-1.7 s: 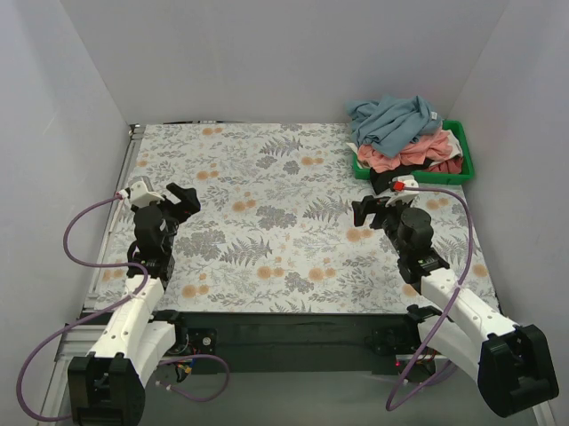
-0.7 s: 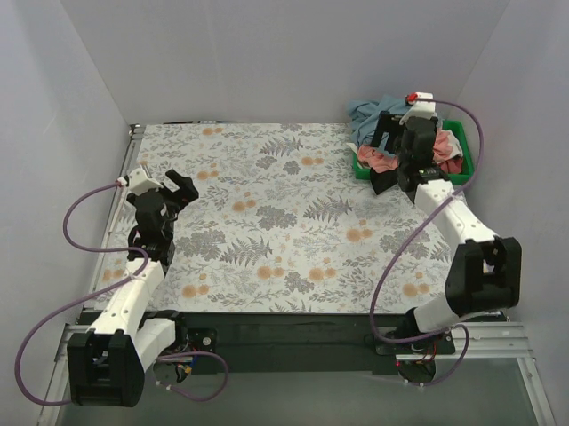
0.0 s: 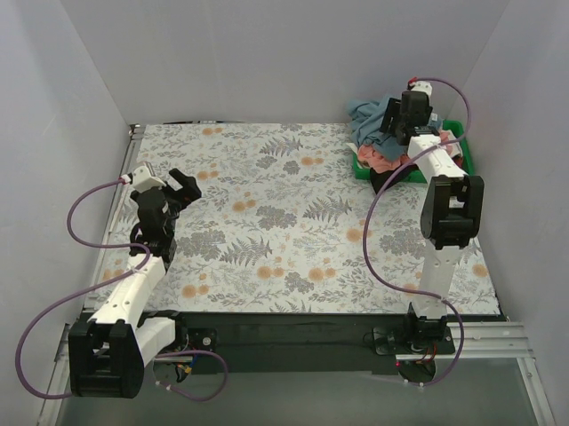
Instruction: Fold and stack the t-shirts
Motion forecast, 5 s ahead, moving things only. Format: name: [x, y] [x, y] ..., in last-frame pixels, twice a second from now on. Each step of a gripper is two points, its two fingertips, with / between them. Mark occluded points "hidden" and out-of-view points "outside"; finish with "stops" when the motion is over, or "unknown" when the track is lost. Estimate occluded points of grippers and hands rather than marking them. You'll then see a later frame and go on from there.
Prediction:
blue t-shirt: [392, 124] [390, 124] [388, 123] [329, 160] [266, 205] [273, 219] [273, 219] [273, 219] [273, 219] [270, 216] [259, 211]
robot's left gripper: [166, 191]/[193, 177] [166, 192]/[193, 178] [165, 191]/[192, 177] [164, 195]/[191, 180] [161, 197]/[187, 182] [201, 209]/[224, 200] [214, 220]/[234, 211] [222, 221]/[241, 212] [234, 214]/[238, 212] [235, 200]/[237, 199] [213, 154]/[215, 153]
robot's right gripper: [389, 125]/[411, 130] [400, 125]/[400, 125] [384, 98]/[384, 98] [303, 80]/[303, 80] [316, 131]/[327, 129] [311, 166]/[337, 160] [298, 176]/[321, 168] [297, 177]/[320, 169] [297, 177]/[320, 169] [288, 191]/[309, 183] [291, 185]/[312, 177]

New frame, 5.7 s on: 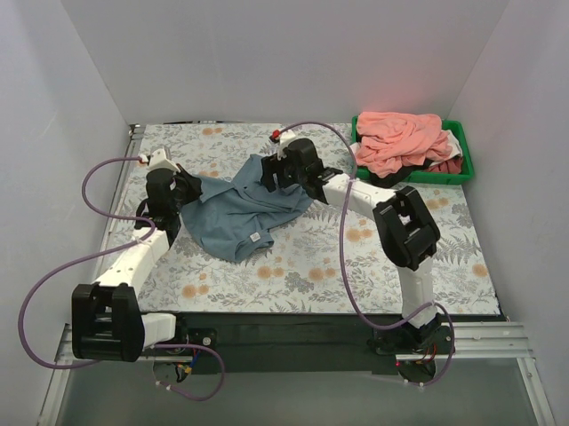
blue t-shirt: [243, 209] [243, 209] [242, 208] [252, 203] [260, 209] stops
robot's left gripper: [197, 180]/[199, 179] [197, 182]/[199, 182] [193, 183]/[195, 182] [165, 157]/[167, 155] [181, 177]/[183, 176] [184, 178]/[186, 177] [183, 178]/[185, 177] [185, 182]/[187, 181] [188, 187]/[190, 186] [187, 195]/[197, 187] [190, 212]/[201, 204]
robot's right gripper: [262, 181]/[279, 172] [277, 183]/[291, 177] [292, 184]/[292, 184] [345, 153]/[345, 153] [327, 182]/[349, 178] [304, 242]/[321, 235] [304, 260]/[316, 254] [307, 266]/[314, 262] [312, 262]/[312, 262] [323, 254]/[323, 254] [324, 254]/[324, 254]

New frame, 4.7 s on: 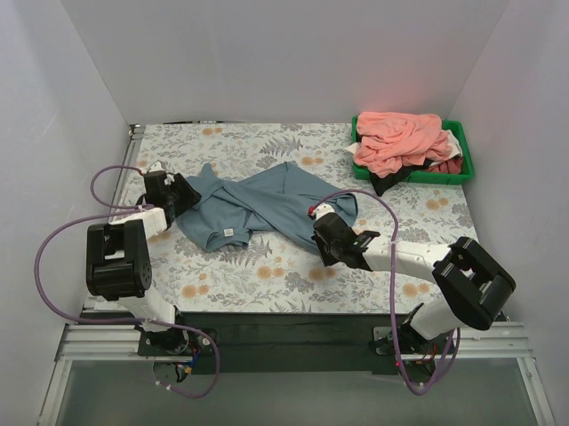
blue t-shirt: [264, 208] [264, 208] [264, 208] [259, 206] [259, 204] [267, 205] [267, 205] [267, 205] [267, 205] [266, 204] [252, 183]
robot's left gripper: [188, 203]/[199, 195] [191, 211]/[201, 204] [196, 205]/[199, 203] [194, 199]/[196, 197] [203, 173]/[206, 172] [188, 186]/[204, 177] [186, 202]/[199, 193] [192, 199]/[202, 192] [195, 197]/[199, 195] [194, 191]/[196, 190] [160, 118]/[162, 117]
robot's right gripper: [324, 254]/[324, 254] [324, 253]/[324, 253] [324, 252]/[324, 252] [331, 242]/[331, 242] [361, 206]/[361, 206] [365, 211]/[365, 211] [360, 213]/[360, 213] [359, 214]/[359, 214] [358, 216]/[358, 216] [360, 213]/[360, 213] [358, 144]/[358, 144]

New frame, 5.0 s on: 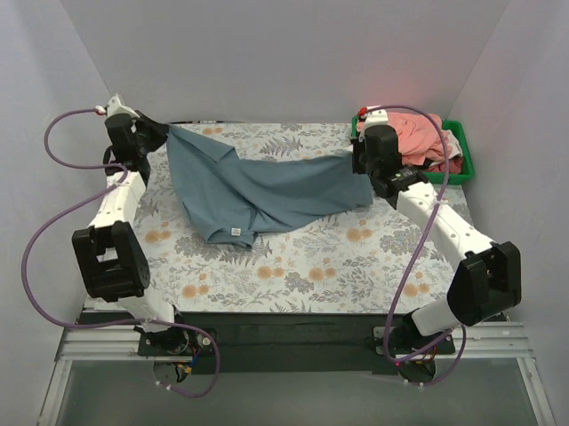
blue t-shirt: [253, 187] [238, 133] [254, 153] [259, 166] [261, 150] [245, 112] [258, 183] [263, 198] [257, 210] [254, 218] [249, 215]
robot's left gripper: [165, 128]/[167, 126] [120, 54]/[122, 54] [89, 14]/[94, 15] [137, 20]/[139, 20] [145, 37]/[148, 37] outside outside [140, 10]/[142, 10] [190, 134]/[209, 124] [192, 164]/[214, 152] [193, 181]/[213, 167]
robot's right gripper: [357, 155]/[357, 155] [390, 109]/[390, 109] [434, 101]/[434, 101] [385, 90]/[385, 90] [372, 92]/[372, 92] [434, 95]/[434, 95] [470, 104]/[470, 104] [392, 81]/[392, 81] [344, 122]/[367, 119] [309, 163]/[330, 157] [303, 188]/[322, 184]

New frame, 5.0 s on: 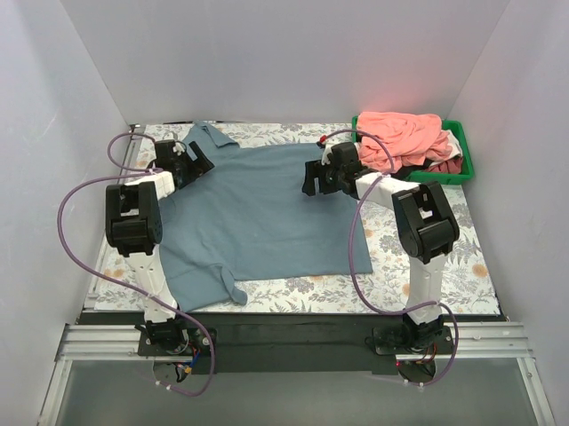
blue t-shirt: [249, 215] [249, 197] [249, 194] [249, 191] [250, 189] [251, 181] [254, 175] stops
robot's left gripper: [193, 180]/[213, 166] [197, 160]/[215, 148] [202, 153]/[222, 143] [186, 169]/[209, 157] [189, 205]/[212, 192] [194, 185]/[215, 172] [195, 178]/[216, 166] [161, 199]/[184, 180] [153, 224]/[174, 202] stops
robot's right gripper: [303, 189]/[322, 185] [310, 170]/[327, 169] [309, 160]/[326, 159] [307, 183]/[324, 179] [305, 207]/[322, 203] [312, 190]/[328, 190] [311, 181]/[327, 181] [255, 200]/[270, 189] [228, 240]/[239, 227] [221, 235]/[231, 225] [223, 231]/[223, 231]

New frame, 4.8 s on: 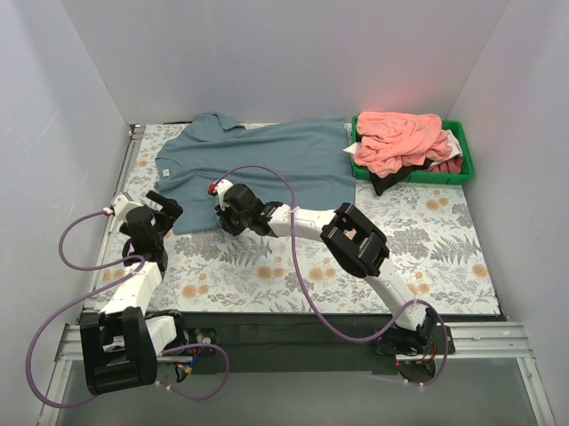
robot's left gripper: [154, 222]/[173, 200] [156, 223]/[176, 202] [192, 218]/[213, 206] [218, 228]/[238, 219] [215, 222]/[232, 214] [221, 211]/[226, 209] [214, 198]/[228, 193] [216, 202]/[230, 197] [208, 211]/[220, 207] [214, 217]/[224, 213] [218, 214]/[222, 213]
robot's right gripper: [224, 228]/[225, 227] [215, 206]/[215, 206] [223, 186]/[229, 189] [236, 180]/[243, 181] [245, 187]/[254, 187] [266, 189]/[274, 187] [276, 188]/[284, 186] [278, 188]/[287, 184] stops

